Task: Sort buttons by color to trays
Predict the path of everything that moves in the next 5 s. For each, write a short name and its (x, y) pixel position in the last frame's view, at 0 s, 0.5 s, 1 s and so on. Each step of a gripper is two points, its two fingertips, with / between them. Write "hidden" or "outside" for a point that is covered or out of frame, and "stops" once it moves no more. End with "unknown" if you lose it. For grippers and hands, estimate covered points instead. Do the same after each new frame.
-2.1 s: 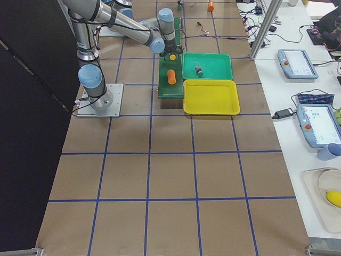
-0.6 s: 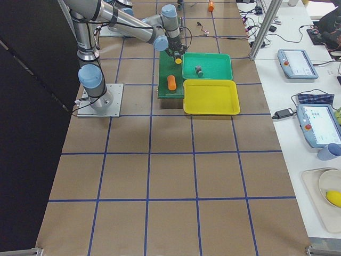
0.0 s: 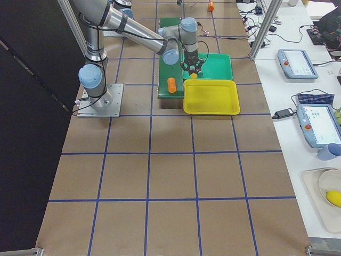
yellow push button: (193, 74) (194, 80) (195, 85) (196, 91) stops
orange cylinder: (172, 85) (172, 87) (172, 89) (172, 91) (174, 107) (175, 119) stops
robot's left gripper: (177, 3)/(176, 7) (177, 2)/(177, 7) (167, 15)/(168, 20) (166, 21)/(166, 27) (173, 11)/(174, 17) outside/(181, 5) outside/(196, 1) outside/(205, 3) outside/(208, 3) (208, 0)/(209, 5) (207, 2)/(208, 6)
robot's right gripper: (189, 73)/(195, 72) (191, 83)/(199, 82) (185, 76)/(197, 74) (168, 70)/(182, 68) (164, 68)/(177, 67) stops

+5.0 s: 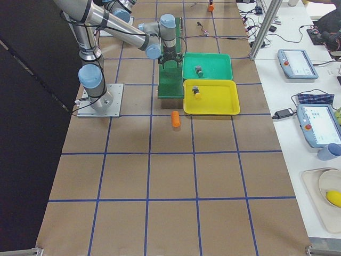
yellow push button: hidden hidden hidden hidden (167, 57) (168, 59) (168, 60) (168, 62) (168, 63) (176, 68) (189, 74)
orange cylinder: (211, 6) (211, 6) (208, 8) (199, 12) (190, 17) (179, 22) hidden hidden hidden hidden hidden
robot's left gripper: (207, 2)/(208, 6) (207, 6)/(208, 9) (207, 6)/(208, 9) (200, 4)/(200, 7) (187, 14)/(188, 18) (175, 19)/(176, 24) (170, 23)/(170, 29) (172, 20)/(173, 25) (176, 10)/(177, 16) outside/(179, 5) outside/(180, 1)
robot's right gripper: (164, 68)/(177, 67) (164, 68)/(177, 67) (166, 66)/(178, 69) (169, 63)/(177, 69) (171, 61)/(173, 70) (170, 58)/(170, 68) (170, 59)/(169, 68) (170, 60)/(169, 69) (170, 61)/(169, 69) (171, 63)/(171, 67) (185, 60)/(186, 64)

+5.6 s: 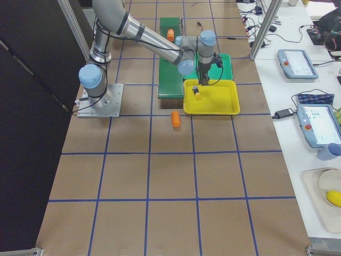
green push button: hidden (168, 59) (168, 60) (168, 62) (168, 64) (168, 65) (169, 66) (170, 67) (181, 63) (193, 64) (192, 70)
orange cylinder: (170, 35) (170, 37) hidden hidden hidden hidden hidden hidden hidden (170, 50) (171, 52)
robot's right gripper: (201, 80)/(203, 84) (200, 76)/(205, 85) (180, 67)/(189, 75) (167, 67)/(179, 71) (163, 68)/(177, 70) (160, 62)/(173, 63) (162, 62)/(175, 63) (168, 63)/(173, 64) (181, 58)/(186, 58) (190, 58)/(196, 59) (187, 56)/(200, 58)

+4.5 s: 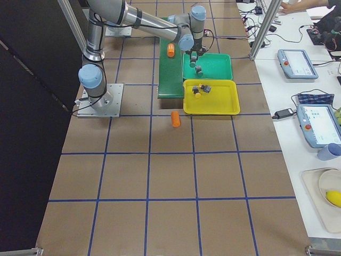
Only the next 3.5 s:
green push button: (193, 61) (192, 70) stops
orange cylinder: (170, 50) (171, 52) (171, 54) (171, 55) (171, 58) (171, 60) (171, 61) (171, 62)
robot's right gripper: (190, 58)/(196, 59) (187, 56)/(200, 58) (183, 45)/(197, 47) (172, 31)/(186, 36) (173, 28)/(179, 38) (175, 28)/(175, 39) (176, 27)/(176, 37) (177, 26)/(177, 37)

